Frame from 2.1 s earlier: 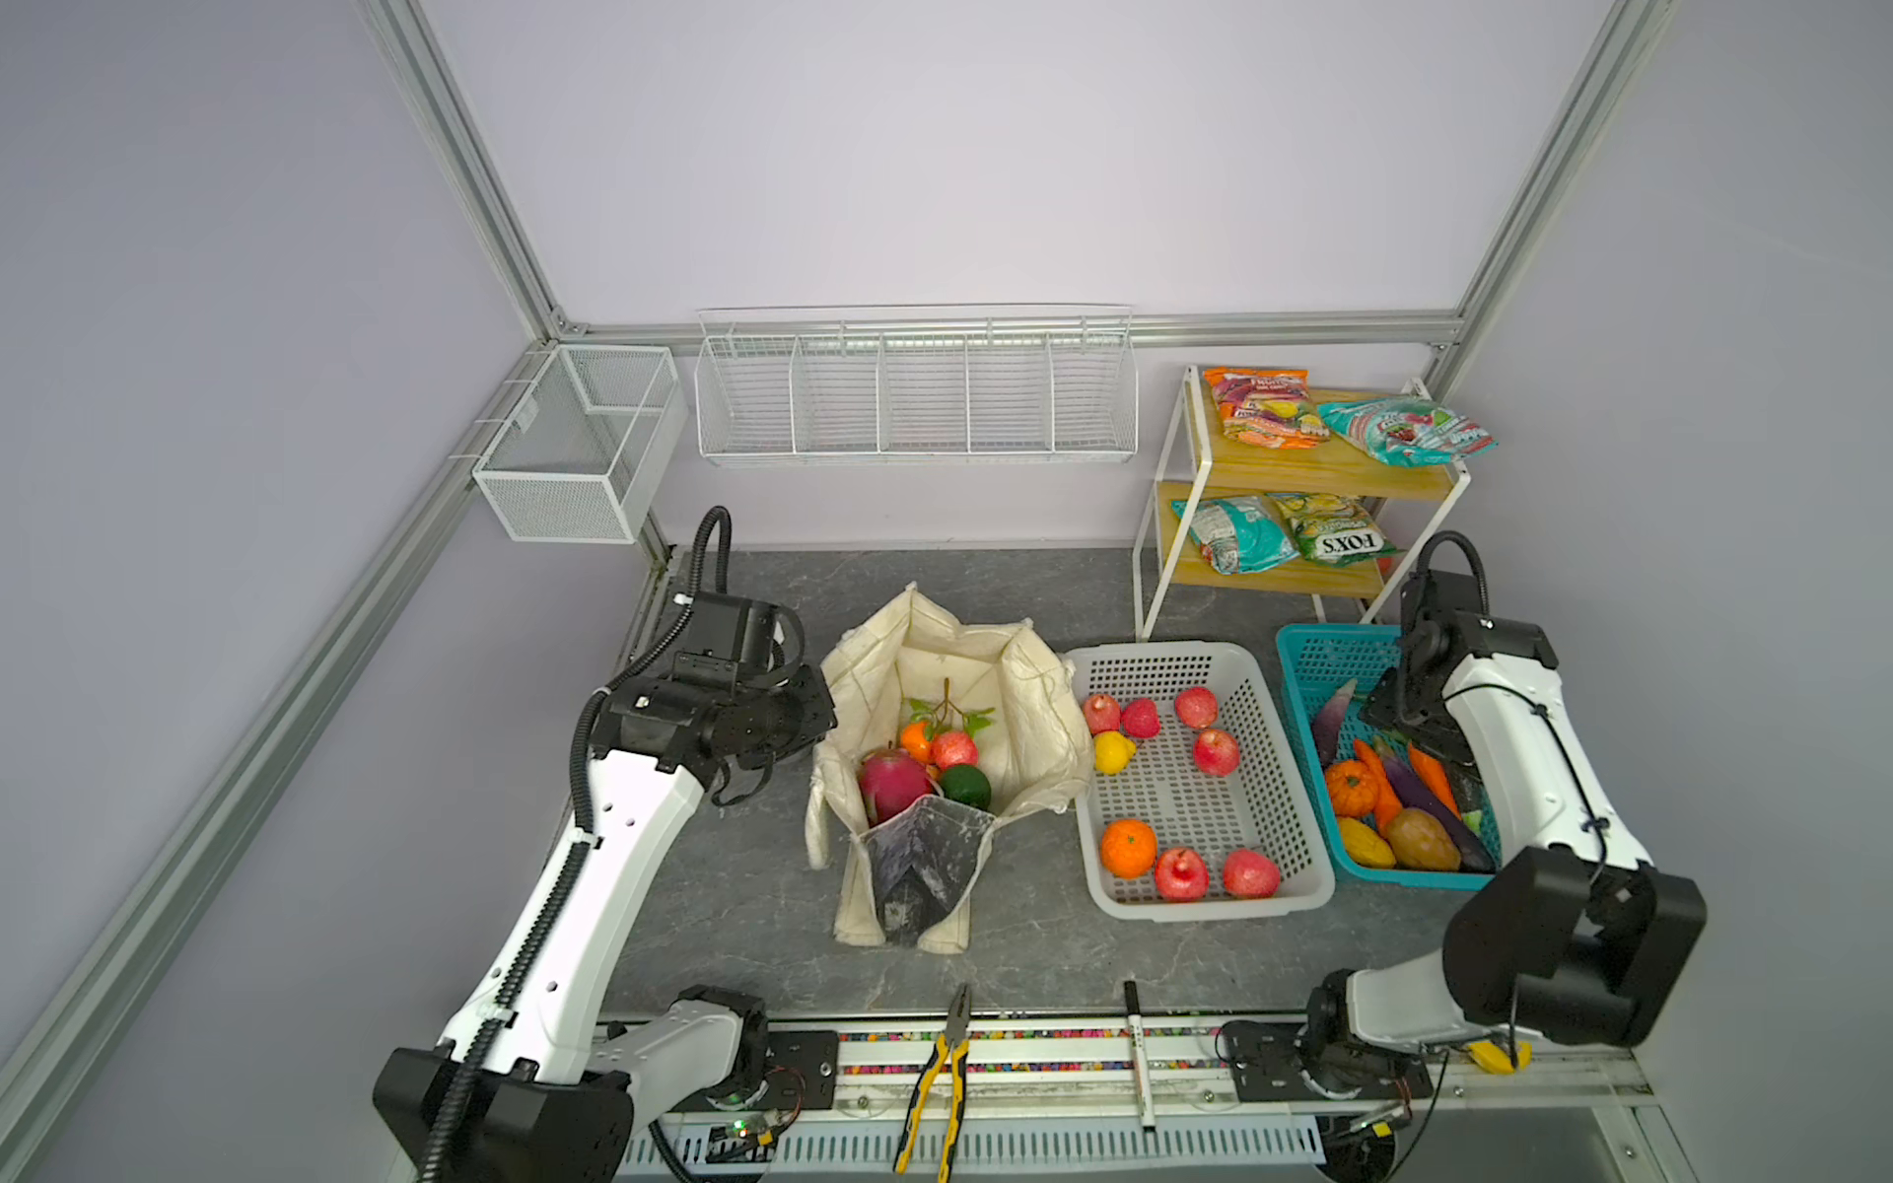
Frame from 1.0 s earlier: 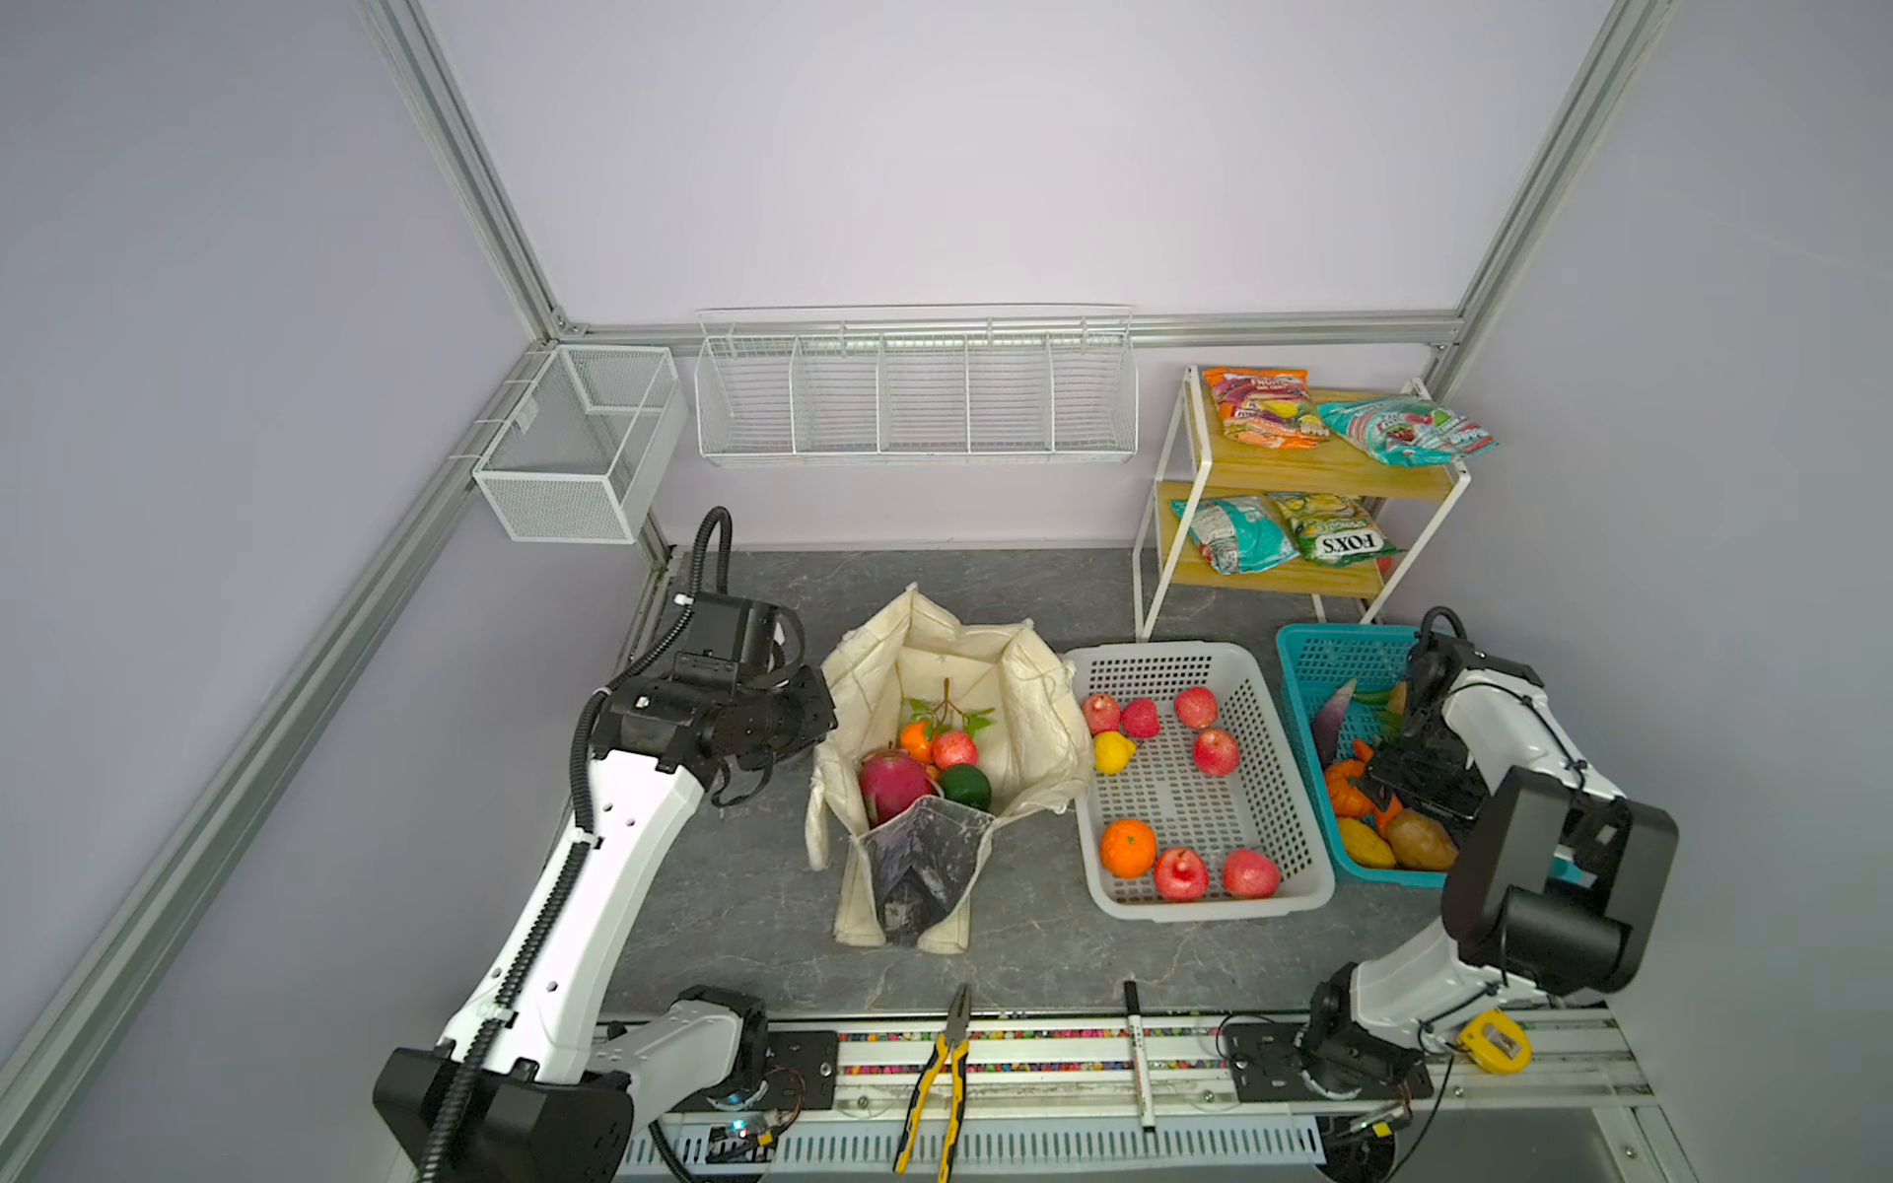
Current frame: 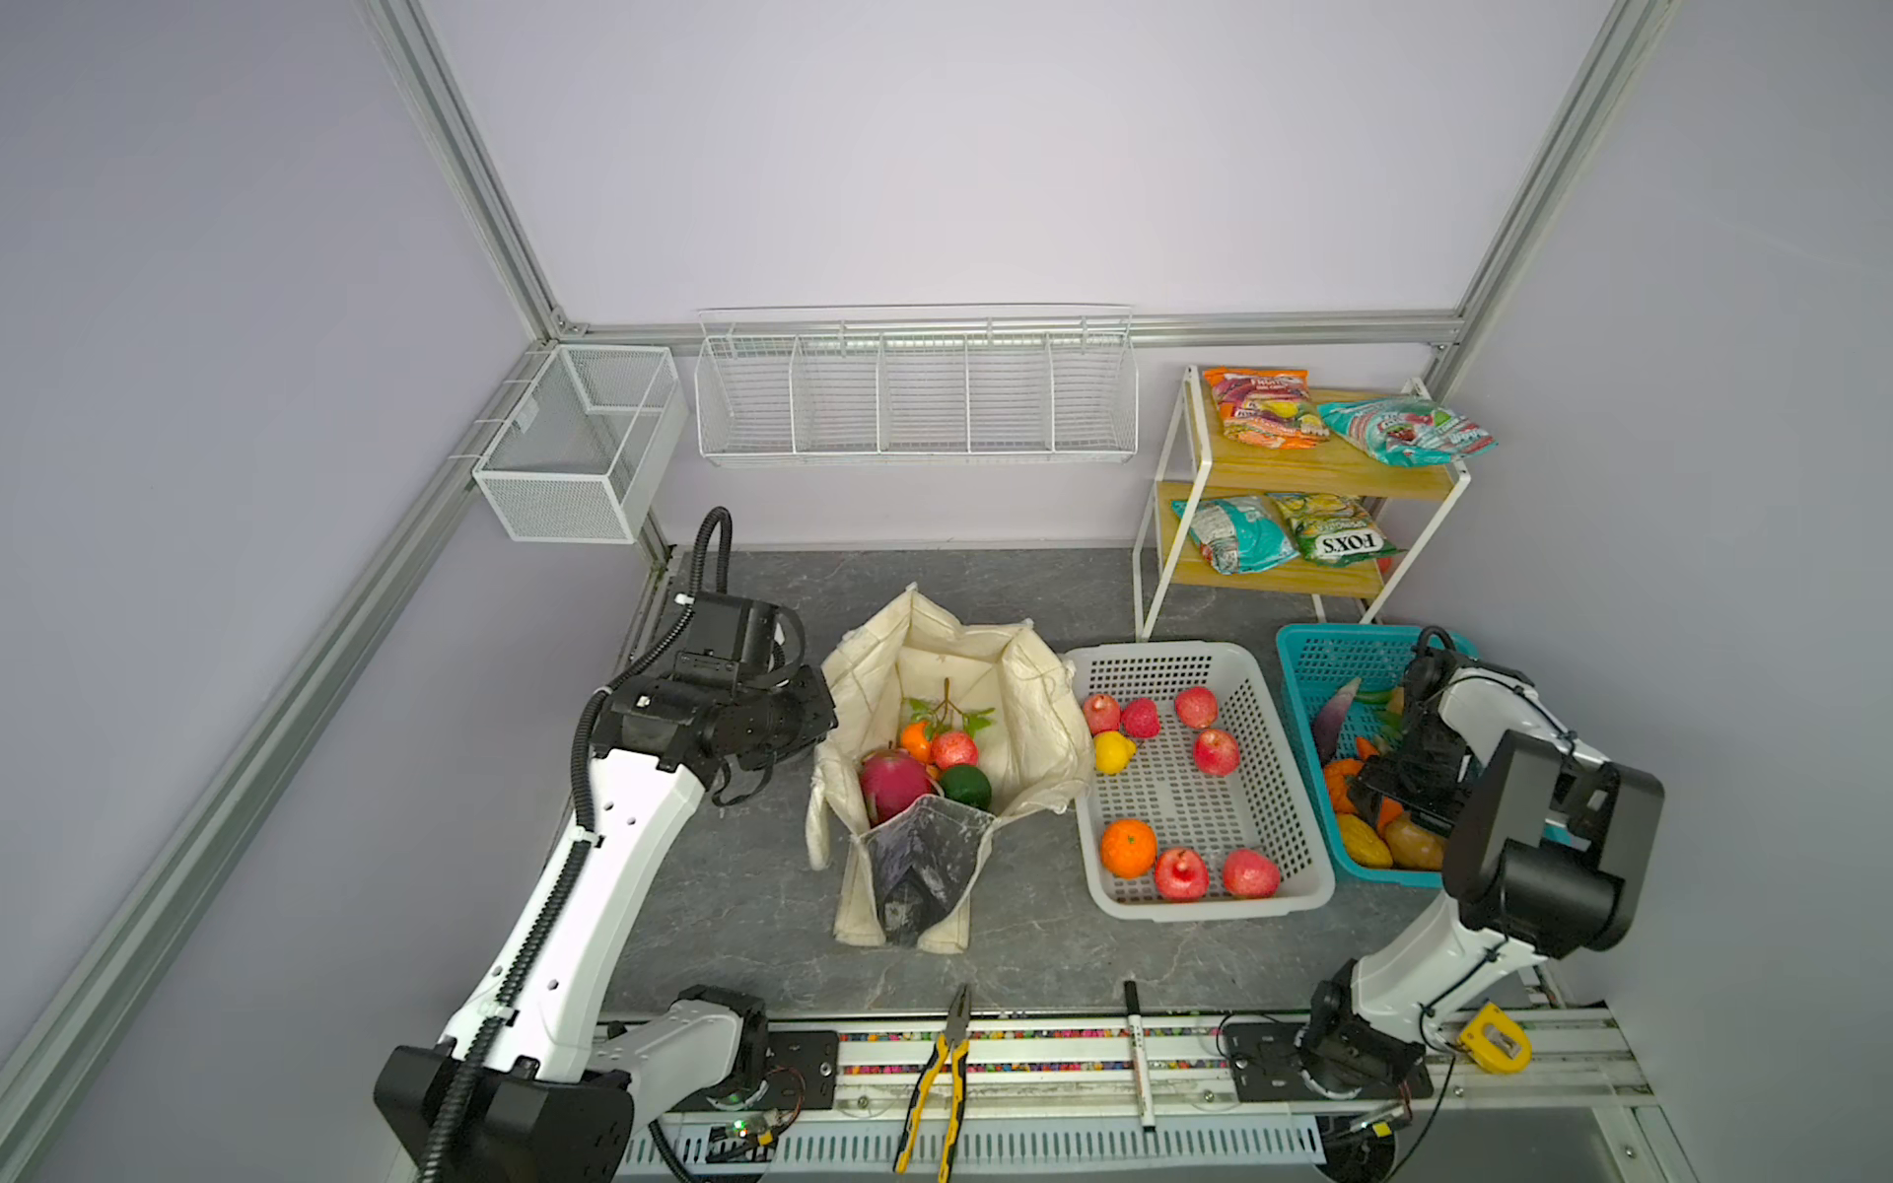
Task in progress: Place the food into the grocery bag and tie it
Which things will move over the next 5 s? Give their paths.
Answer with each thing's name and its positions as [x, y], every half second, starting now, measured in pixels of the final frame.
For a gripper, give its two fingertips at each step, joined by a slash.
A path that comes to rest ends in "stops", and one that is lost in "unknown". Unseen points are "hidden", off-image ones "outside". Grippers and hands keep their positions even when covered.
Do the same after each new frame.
brown potato: [1417, 843] [1417, 840] [1417, 840] [1417, 840] [1417, 840] [1417, 840] [1415, 818] [1395, 712] [1187, 673] [923, 710] [912, 752]
robot's right gripper: [1375, 825]/[1458, 863] [1385, 823]/[1447, 854] [1400, 791]/[1456, 825] [1386, 803]/[1459, 846] [1381, 815]/[1460, 861] [1394, 825]/[1445, 856] [1401, 810]/[1441, 839] [1390, 683]/[1430, 714] [1168, 641]/[1208, 657] [906, 702]/[941, 697] [891, 766]/[922, 752]

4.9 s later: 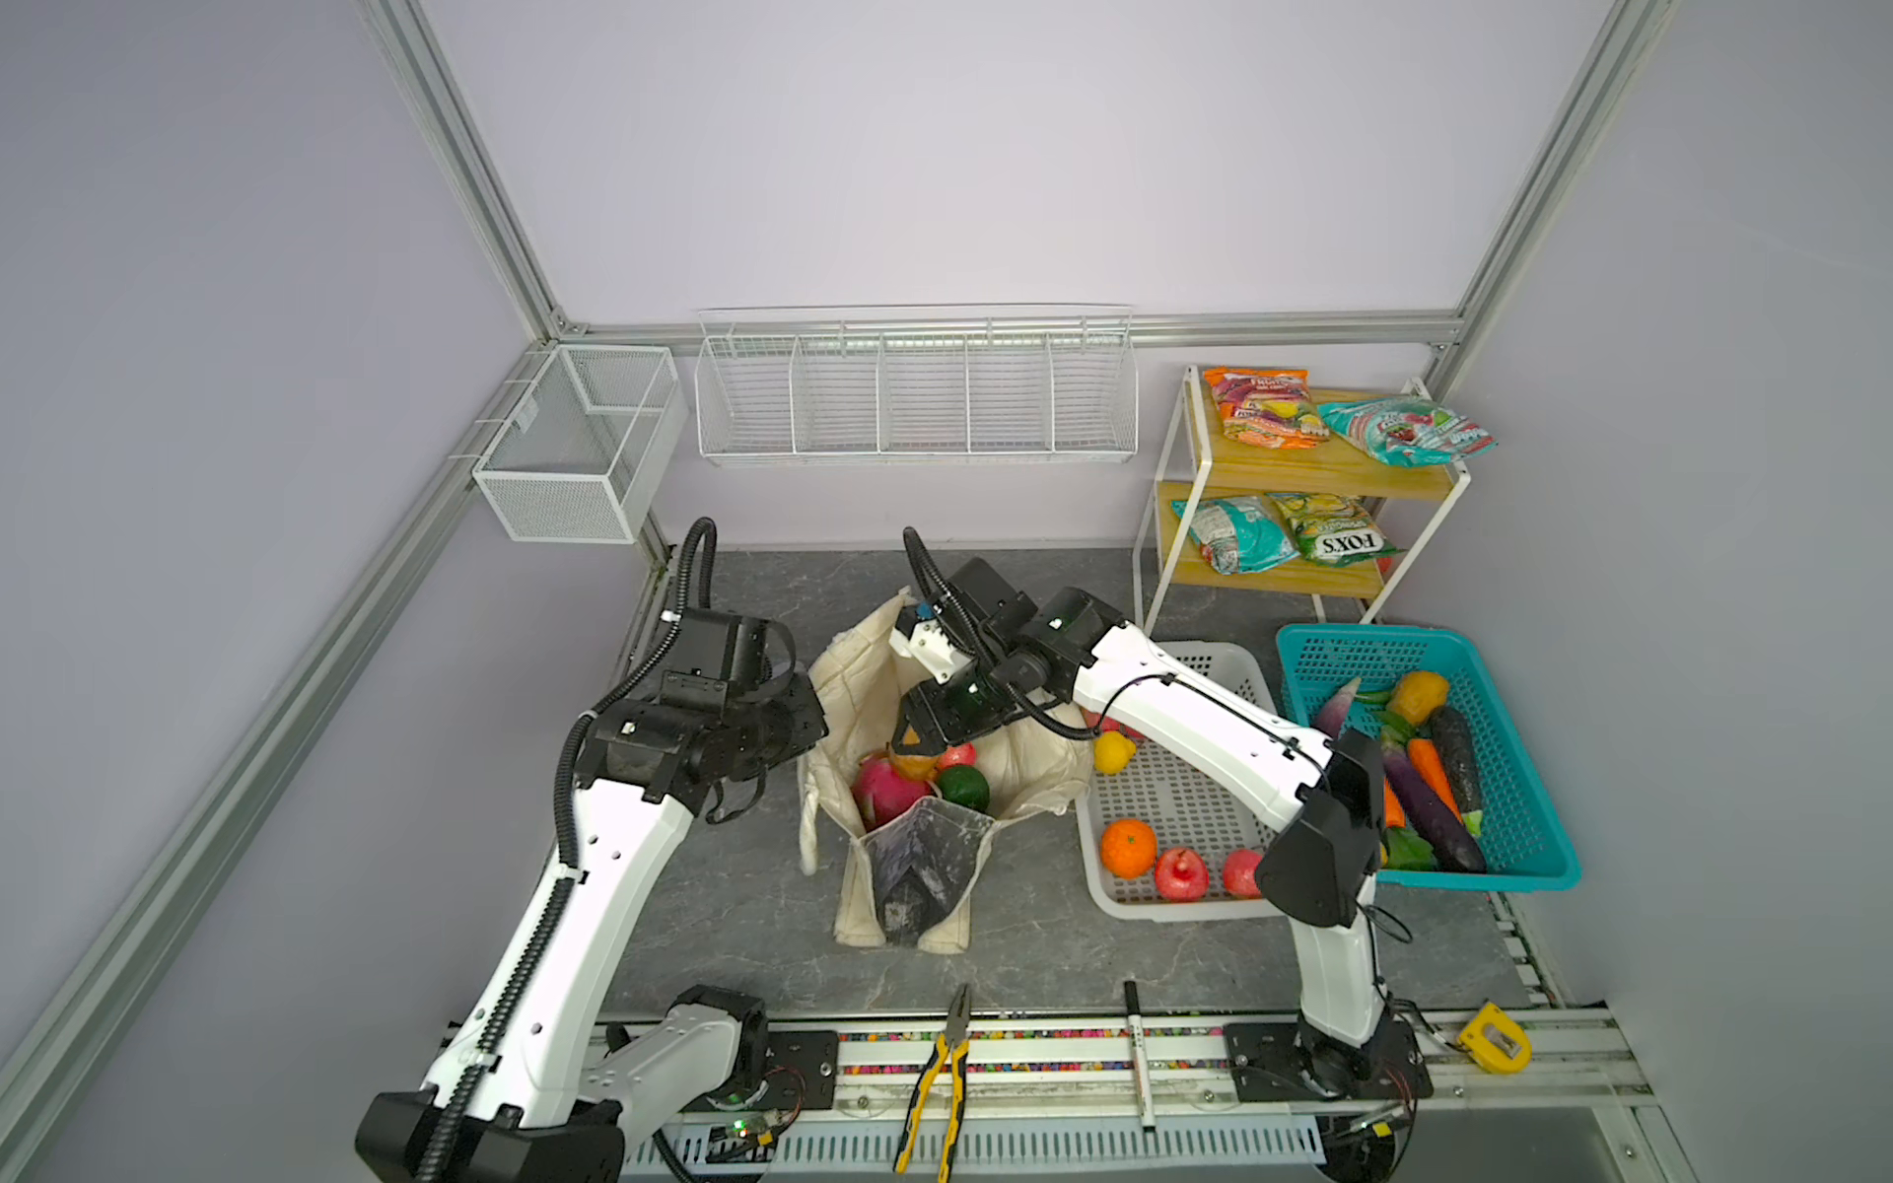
brown potato: [914, 751] [906, 754] [905, 757] [916, 765] [942, 776] [952, 781] [952, 781] [952, 781] [952, 781] [952, 781] [972, 767]
robot's right gripper: [897, 748]/[929, 736] [874, 767]/[904, 751] [876, 766]/[905, 748] [883, 769]/[912, 750] [883, 780]/[934, 744] [886, 724]/[939, 684] [985, 633]/[1047, 598] [1064, 640]/[1129, 619] [1036, 708]/[1098, 698] [1039, 733]/[1065, 729] [1066, 688]/[1068, 687]

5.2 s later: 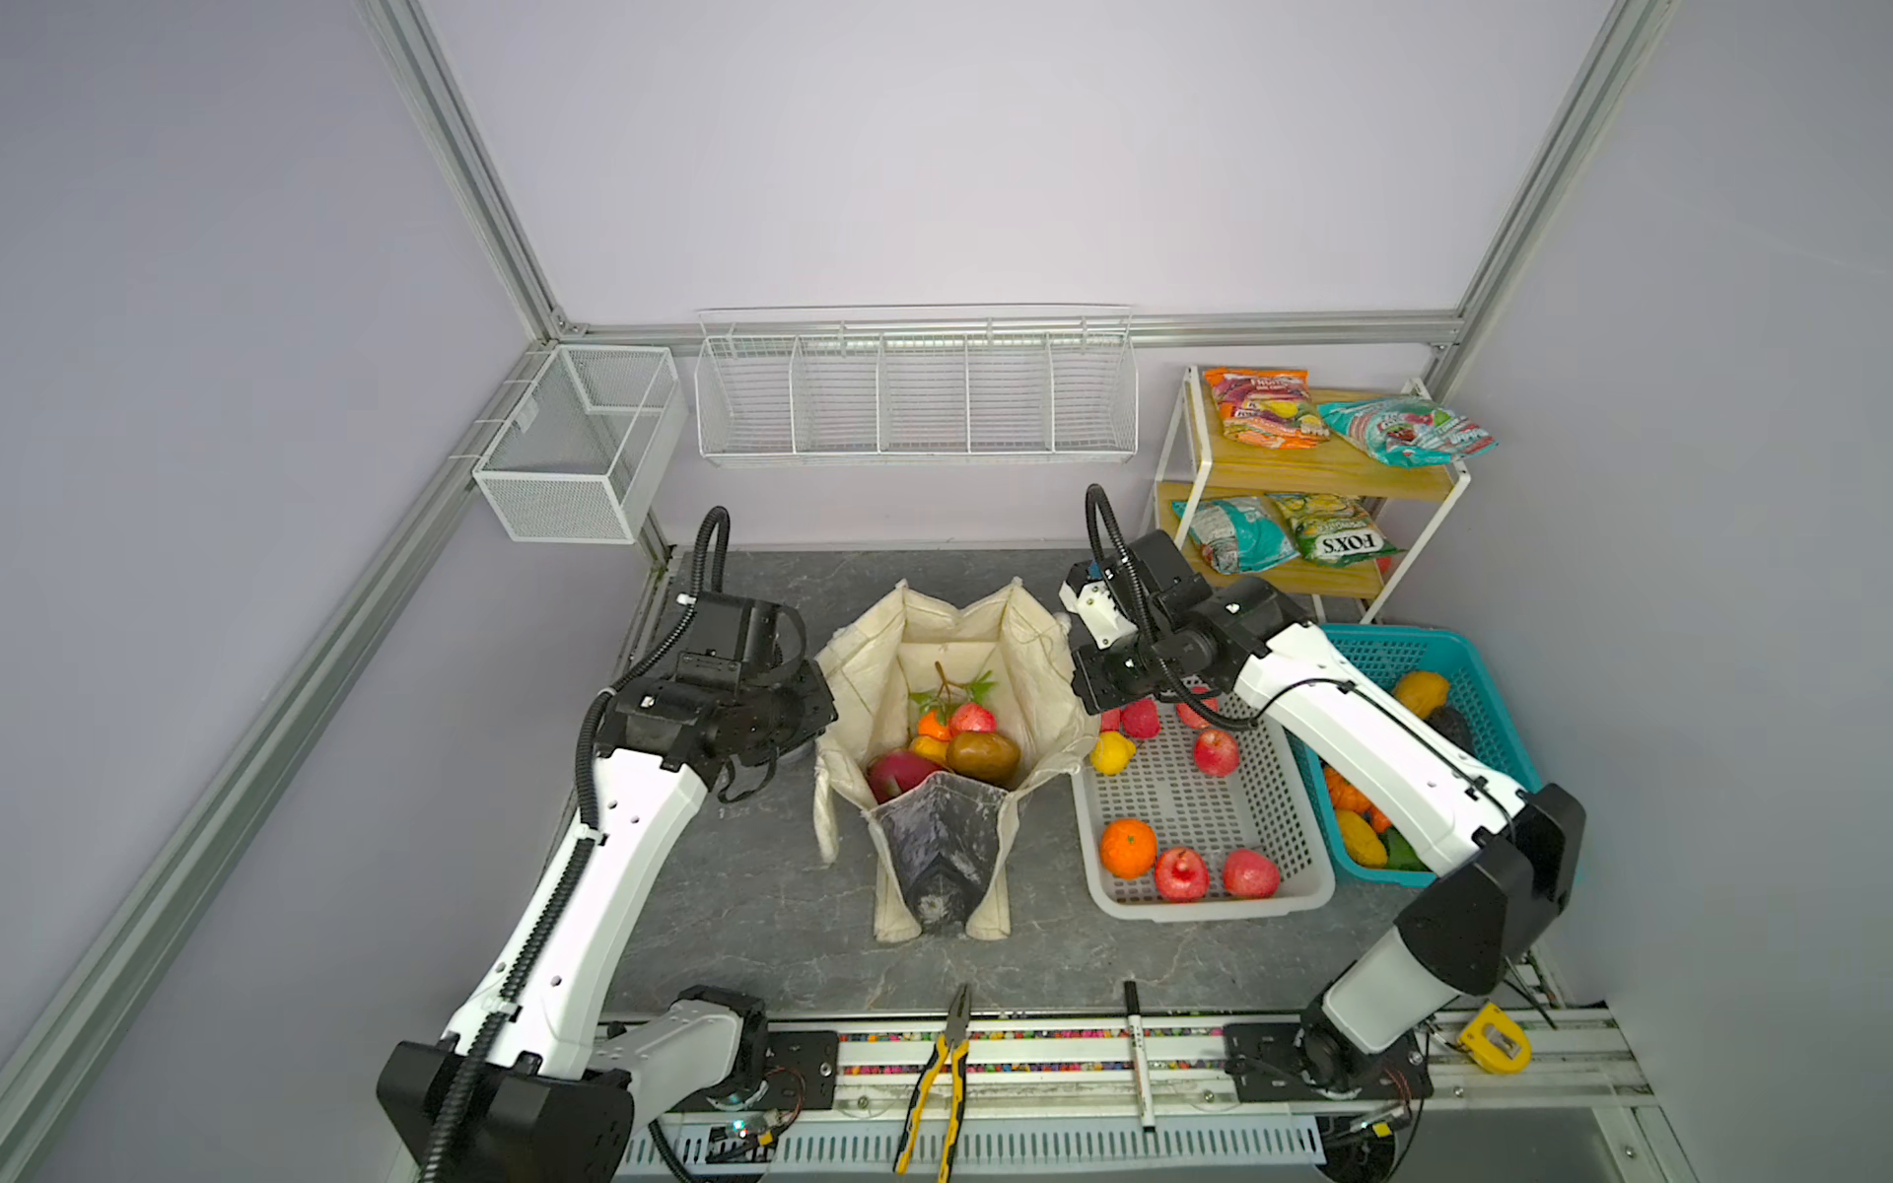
teal and red snack packet: [1405, 432] [1405, 432] [1405, 432] [1405, 432] [1403, 431] [1398, 427] [1402, 416] [1417, 396] [1297, 396] [1117, 486] [950, 616]
robot's right gripper: [1075, 688]/[1077, 688] [1072, 681]/[1097, 674] [1213, 511]/[1269, 524] [1403, 430]/[1429, 493] [1410, 416]/[1416, 479] [1412, 430]/[1412, 459] [1424, 432]/[1424, 435] [1456, 375]/[1456, 378] [1360, 350]/[1361, 353] [1049, 518]/[1051, 520] [942, 618]/[944, 618]

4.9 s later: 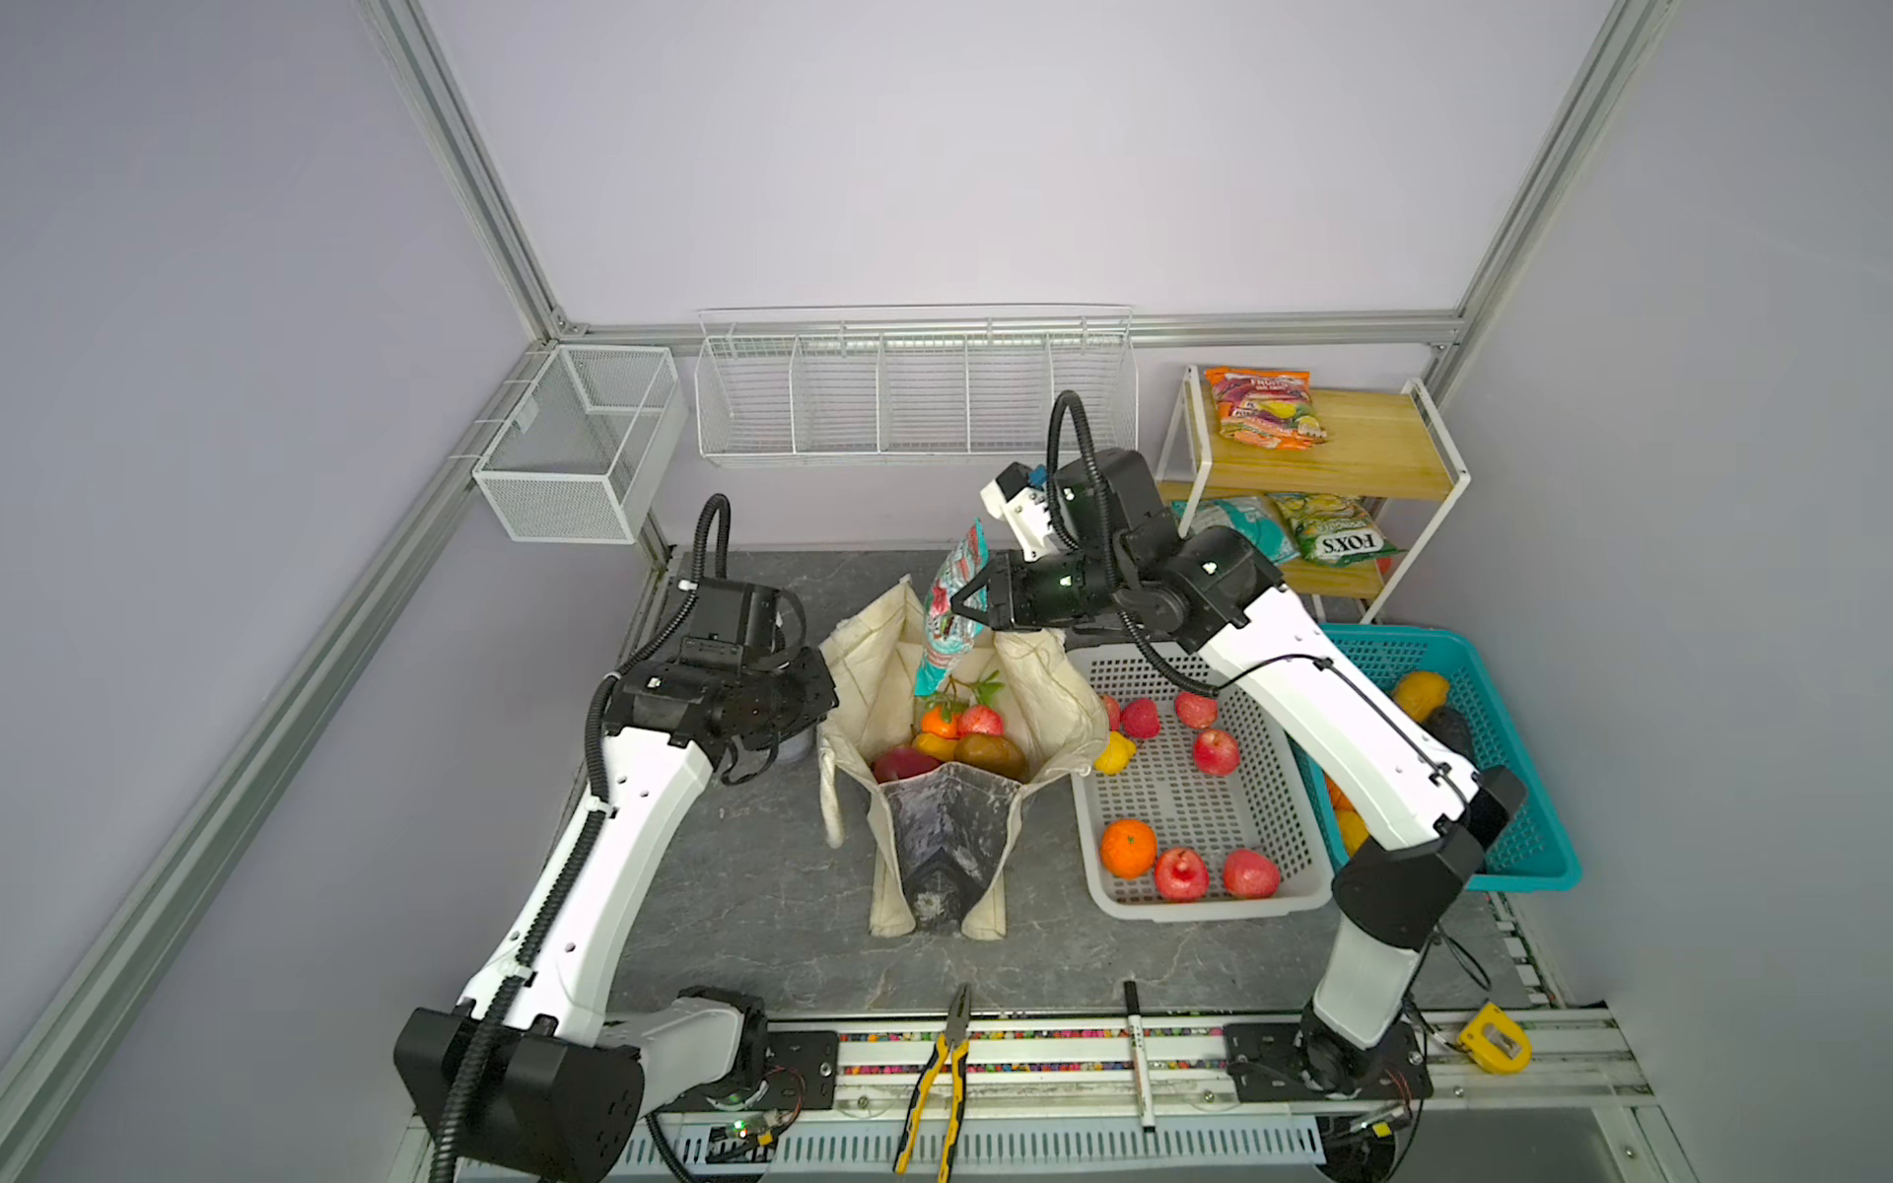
teal and red snack packet: [952, 612] [935, 639] [917, 645] [917, 666] [917, 688] [922, 699] stops
robot's right gripper: [951, 607]/[953, 607] [918, 643]/[921, 642] [920, 640]/[922, 639] [927, 707]/[929, 706] [896, 727]/[900, 725] [910, 723]/[926, 713] [918, 719]/[949, 701] [924, 657]/[958, 638] [1058, 493]/[1100, 486] [1292, 376]/[1325, 404] [1335, 390]/[1350, 433]

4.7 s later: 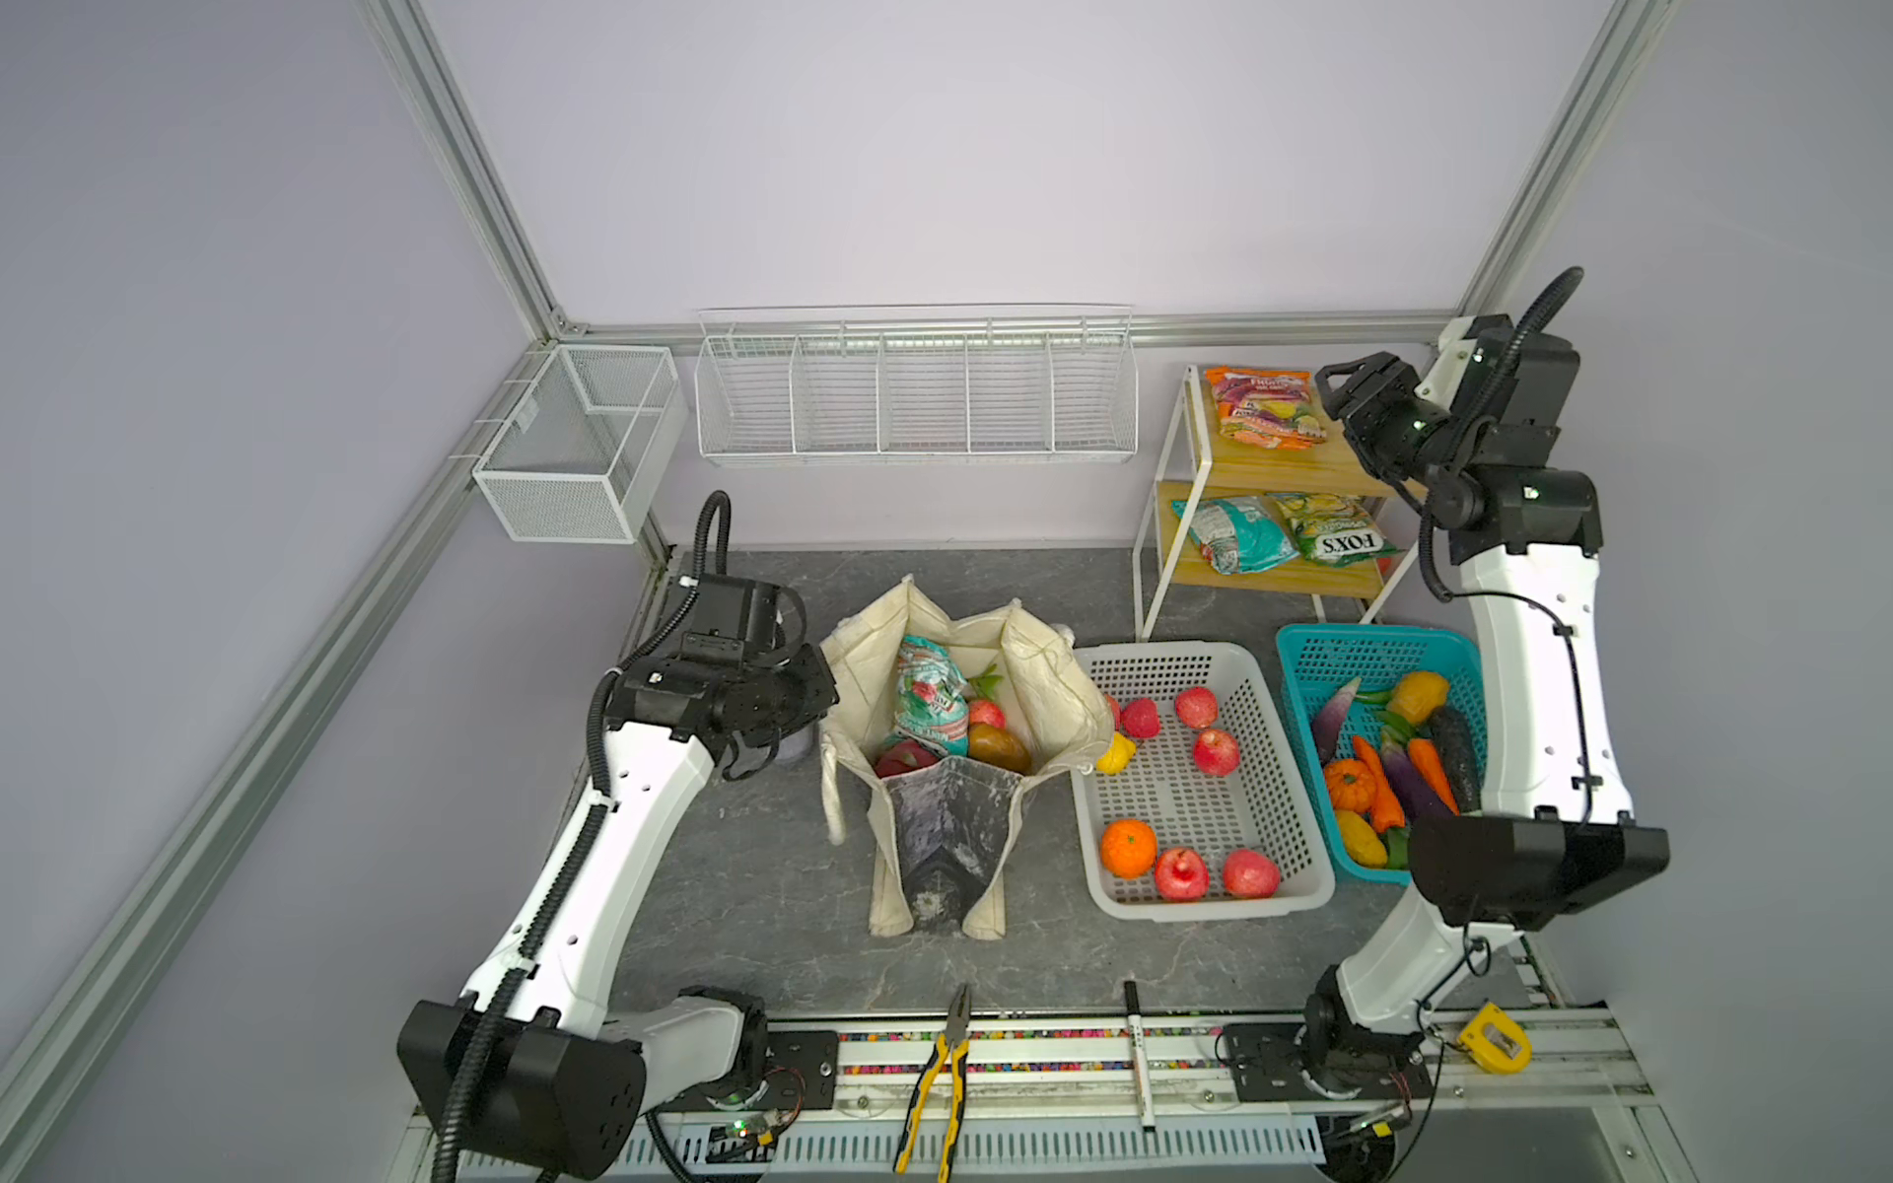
orange snack packet: [1263, 405] [1263, 405] [1263, 405] [1263, 405] [1290, 398] [1331, 390] [1186, 432] [970, 594] [946, 662] [979, 686] [991, 692]
robot's right gripper: [1321, 373]/[1345, 411] [1327, 396]/[1339, 439] [1324, 401]/[1337, 445] [1316, 416]/[1324, 446] [1328, 414]/[1329, 416] [1371, 322]/[1371, 325] [1209, 361]/[1211, 363] [978, 538]/[980, 538] [949, 618]/[952, 617] [981, 645]/[984, 644] [1000, 648]/[1003, 646]

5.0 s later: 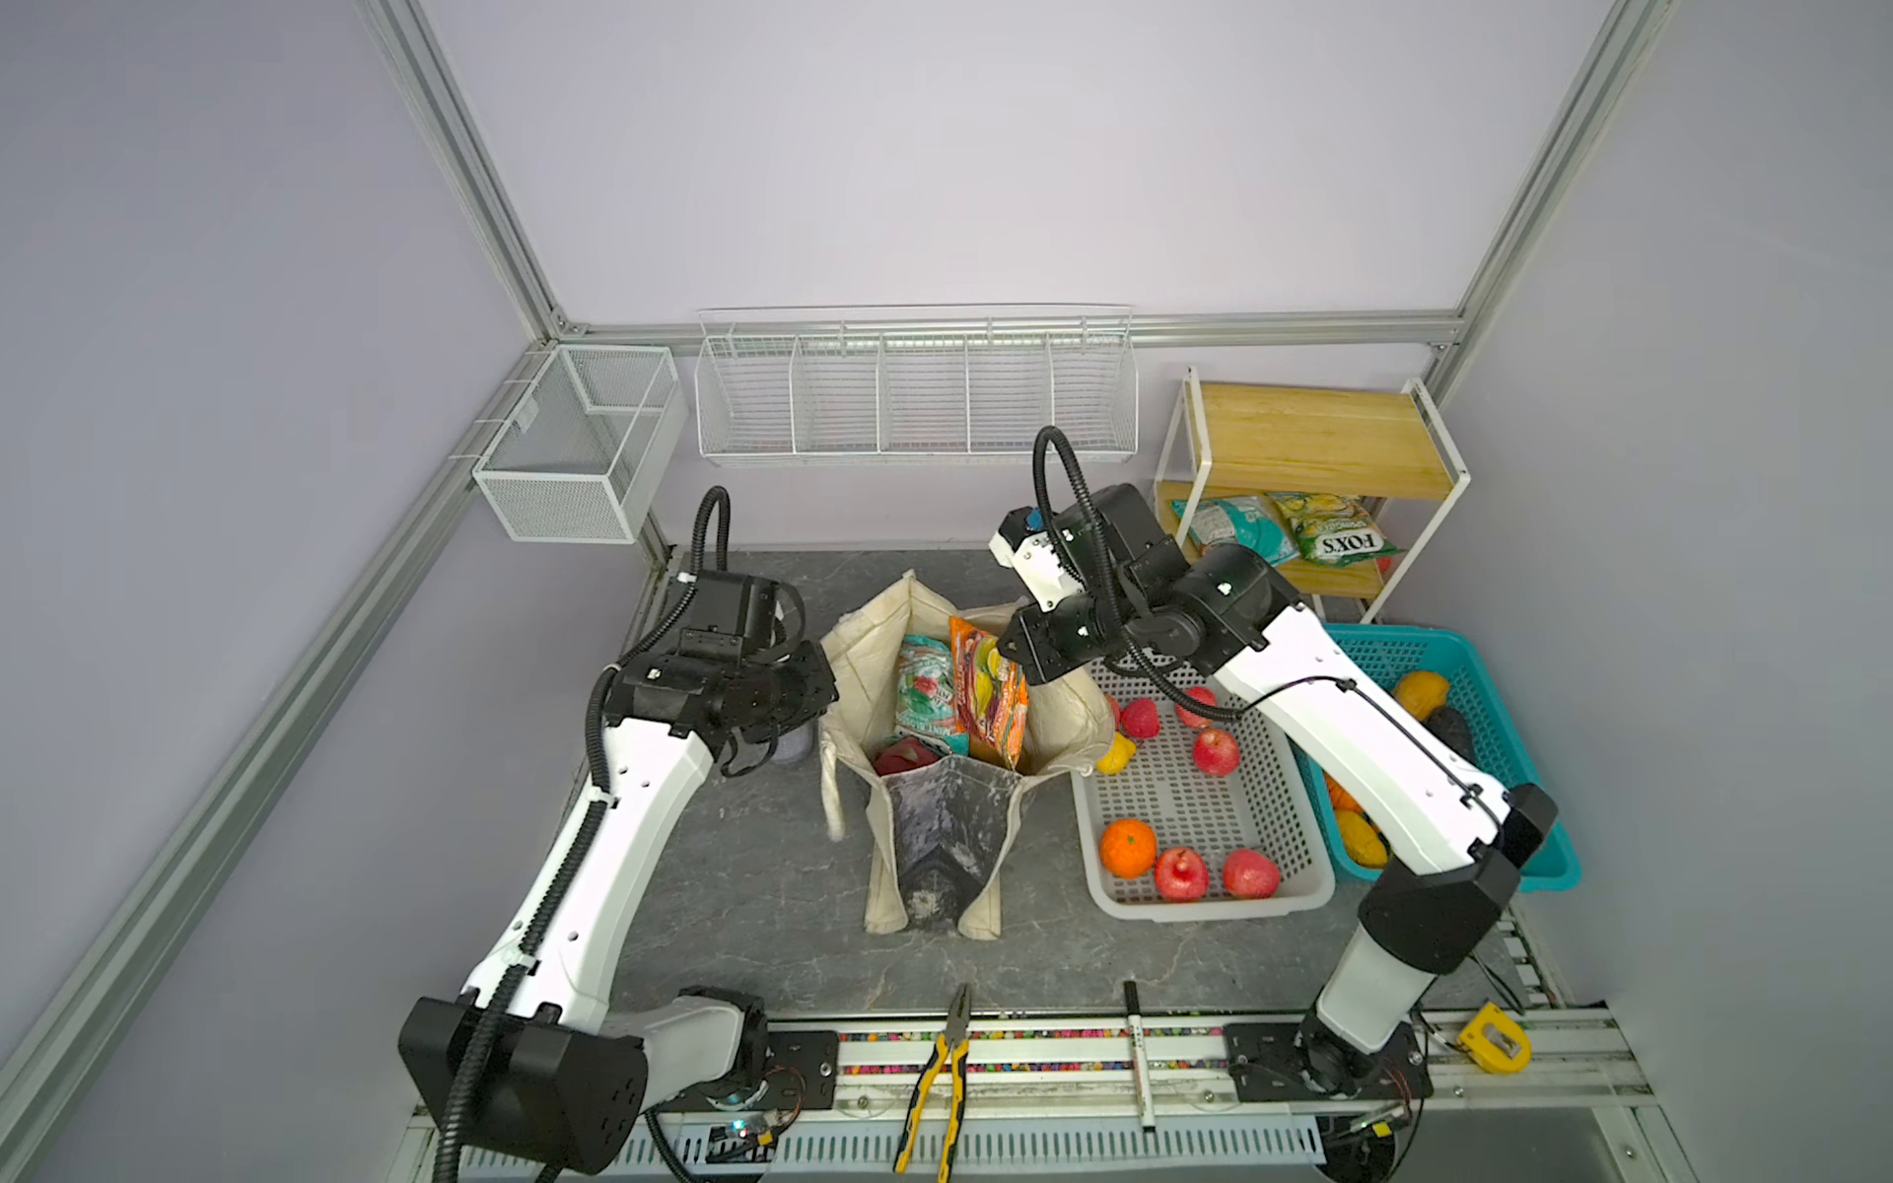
orange snack packet: [991, 692] [984, 704] [978, 718] [973, 738] [981, 746] stops
robot's left gripper: [827, 692]/[829, 691] [825, 693]/[827, 692] [824, 693]/[826, 692] [823, 693]/[825, 692] [810, 696]/[824, 688] [758, 713]/[806, 682] [786, 823]/[806, 788] [814, 806]/[829, 770] [826, 806]/[840, 771] [820, 780]/[821, 777] [755, 745]/[757, 741]
robot's right gripper: [1000, 648]/[1003, 646] [1007, 645]/[1009, 644] [955, 677]/[958, 676] [945, 709]/[952, 706] [930, 686]/[957, 673] [931, 652]/[964, 636] [1018, 606]/[1056, 597] [1057, 613]/[1095, 609] [1065, 617]/[1102, 616] [1074, 636]/[1110, 641] [1149, 645]/[1187, 665]

